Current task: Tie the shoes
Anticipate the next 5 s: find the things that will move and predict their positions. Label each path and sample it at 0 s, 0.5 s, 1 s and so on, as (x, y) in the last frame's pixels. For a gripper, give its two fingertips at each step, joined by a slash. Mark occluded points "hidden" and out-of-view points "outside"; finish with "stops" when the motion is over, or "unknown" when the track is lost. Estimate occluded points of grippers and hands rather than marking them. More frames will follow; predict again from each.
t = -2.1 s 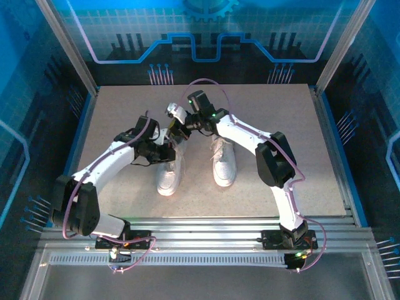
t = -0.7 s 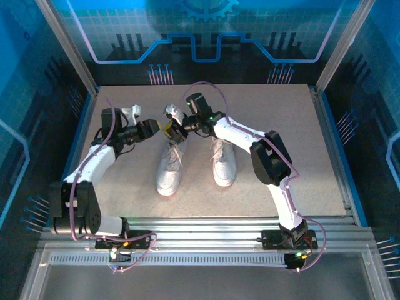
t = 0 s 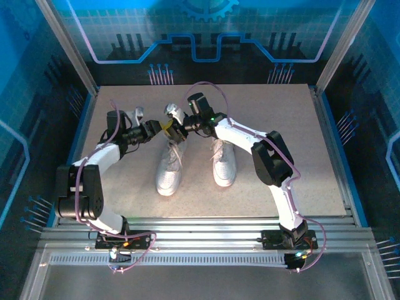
robot's left gripper: (160, 129)/(164, 126) (163, 129)/(164, 129) (161, 134)/(162, 132) (164, 136)/(170, 131) (168, 138)/(170, 136) (169, 135)/(169, 135) (168, 137)/(169, 137) (168, 137)/(168, 137) (168, 137)/(168, 137) (166, 133)/(167, 133) (161, 130)/(161, 130)
robot's right gripper: (165, 130)/(165, 130) (166, 132)/(167, 130) (171, 130)/(175, 122) (182, 154)/(190, 147) (175, 158)/(183, 153) (175, 155)/(184, 150) (177, 152)/(186, 150) (174, 161)/(184, 159) (172, 160)/(180, 159) (179, 163)/(179, 163) (181, 162)/(181, 162)

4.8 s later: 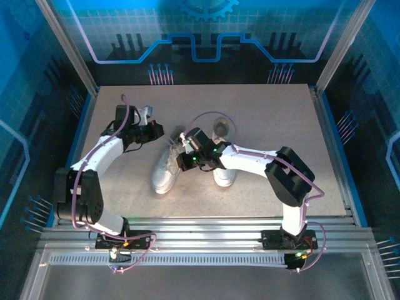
robot's left gripper: (164, 131)/(164, 131) (156, 130)/(156, 129) (150, 135)/(150, 135) (147, 139)/(151, 136) (150, 160)/(153, 156) (163, 174)/(167, 171) (164, 151)/(171, 149) (167, 150)/(176, 147) (171, 152)/(180, 150) stops
robot's right gripper: (179, 163)/(179, 163) (183, 160)/(183, 160) (185, 166)/(185, 166) (182, 165)/(189, 163) (188, 138)/(195, 136) (183, 139)/(189, 137) (189, 156)/(194, 154) (181, 168)/(183, 166) (191, 155)/(194, 153) (187, 153)/(191, 149) (182, 154)/(185, 148)

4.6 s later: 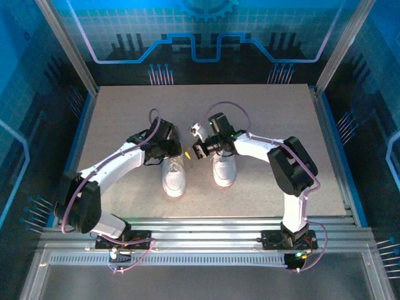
robot's left gripper: (171, 152)/(178, 150) (171, 151)/(178, 150) (171, 148)/(179, 146) (156, 154)/(164, 151) (154, 165)/(160, 161) (152, 162)/(157, 158) (160, 162)/(163, 159) (160, 141)/(165, 143) (167, 153)/(169, 156) (169, 154)/(171, 158) (167, 151)/(169, 156)
robot's right gripper: (187, 154)/(190, 150) (181, 155)/(184, 149) (180, 155)/(181, 154) (187, 151)/(187, 151) (195, 153)/(195, 153) (194, 150)/(196, 147) (185, 141)/(188, 137) (184, 150)/(187, 146) (182, 141)/(187, 137) (181, 138)/(186, 135) (179, 139)/(184, 136)

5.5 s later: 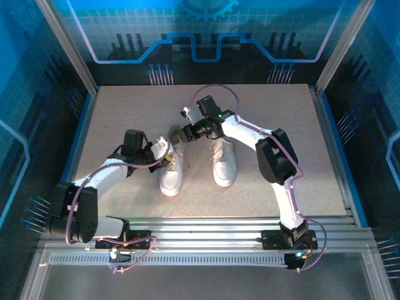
robot's left gripper: (168, 153)/(170, 159) (168, 157)/(168, 157) (165, 162)/(165, 162) (161, 166)/(161, 167) (158, 165)/(160, 169) (154, 147)/(160, 157) (159, 144)/(165, 155) (162, 144)/(167, 155) (164, 149)/(165, 150) (160, 145)/(160, 145) (158, 145)/(158, 146)
robot's right gripper: (179, 138)/(184, 135) (177, 137)/(182, 134) (177, 137)/(182, 134) (177, 137)/(182, 134) (179, 138)/(184, 135) (198, 151)/(203, 146) (190, 163)/(195, 158) (190, 163)/(193, 160) (198, 159)/(198, 159) (195, 153)/(199, 149) (187, 161)/(192, 155)

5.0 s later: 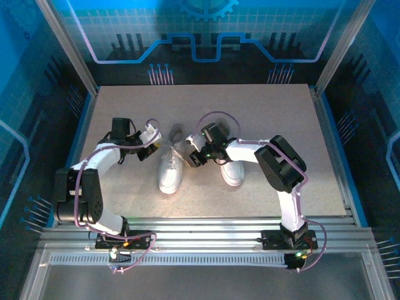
robot's left gripper: (158, 145)/(158, 146) (158, 146)/(158, 147) (156, 148)/(156, 148) (155, 148)/(155, 148) (153, 143)/(158, 152) (161, 143)/(165, 154) (166, 148)/(166, 148) (162, 142)/(162, 143) stops
robot's right gripper: (187, 161)/(192, 155) (190, 159)/(190, 159) (198, 147)/(198, 147) (203, 148)/(203, 148) (198, 144)/(198, 144) (197, 143)/(197, 143) (197, 142)/(197, 142) (204, 145)/(204, 145) (209, 151)/(209, 151) (210, 154)/(210, 154) (212, 155)/(212, 155)

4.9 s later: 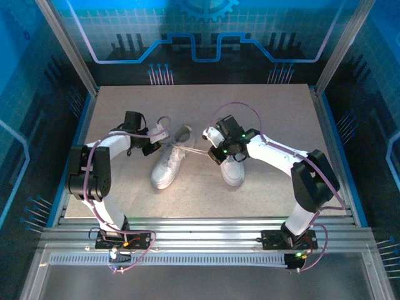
white shoelace: (184, 150) (182, 151) (180, 151) (178, 151) (177, 152) (175, 152) (175, 152) (175, 151) (175, 151) (176, 154) (176, 154)
robot's left gripper: (159, 144)/(159, 144) (160, 144)/(160, 144) (151, 135)/(156, 139) (159, 162)/(164, 162) (160, 154)/(166, 155) (156, 146)/(163, 145) (159, 145)/(166, 143) (161, 141)/(168, 139) (163, 137)/(170, 135) (158, 134)/(166, 132) (123, 133)/(144, 130)
robot's right gripper: (211, 154)/(211, 154) (212, 155)/(212, 155) (202, 143)/(208, 138) (191, 137)/(196, 133) (194, 139)/(199, 134) (179, 152)/(182, 146) (179, 151)/(179, 151) (181, 151)/(181, 151) (187, 151)/(187, 151) (188, 155)/(194, 146) (235, 137)/(254, 125)

